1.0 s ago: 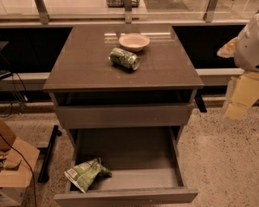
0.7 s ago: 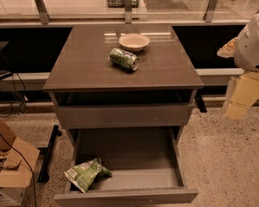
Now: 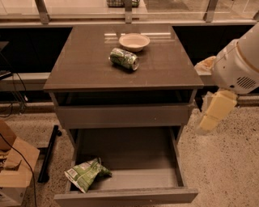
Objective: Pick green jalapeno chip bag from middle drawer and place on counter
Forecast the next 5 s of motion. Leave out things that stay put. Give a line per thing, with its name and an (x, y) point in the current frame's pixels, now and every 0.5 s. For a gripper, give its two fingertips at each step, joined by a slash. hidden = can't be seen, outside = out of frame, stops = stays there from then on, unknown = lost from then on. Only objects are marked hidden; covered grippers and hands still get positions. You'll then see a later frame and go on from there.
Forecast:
robot gripper: (195, 68)/(199, 133) (173, 80)/(176, 142) (160, 90)/(161, 147) (148, 95)/(147, 150) (129, 106)/(127, 158) (113, 119)/(110, 167) (107, 130)/(102, 173) (104, 135)/(98, 176) (102, 136)/(95, 177) (99, 141)/(92, 181) (98, 144)/(90, 181)

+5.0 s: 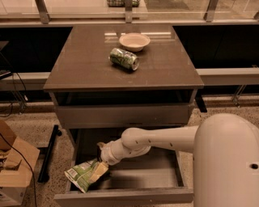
green jalapeno chip bag: (86, 174) (85, 173) (85, 171) (83, 164) (82, 154) (81, 142) (79, 125) (77, 111) (74, 98) (77, 78) (79, 61)
robot gripper: (98, 144)/(90, 181) (94, 151)/(88, 180) (92, 158)/(88, 175) (91, 153)/(87, 166) (91, 143)/(89, 155) (92, 129)/(90, 143) (91, 110)/(91, 126) (89, 96)/(88, 112) (86, 83)/(85, 99) (87, 64)/(86, 79) (88, 49)/(89, 63)

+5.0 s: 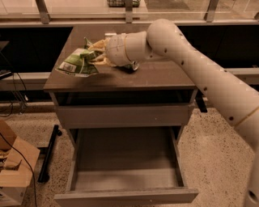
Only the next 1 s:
robot gripper: (88, 49)/(89, 63) (88, 43)/(88, 58) (85, 39)/(87, 60)

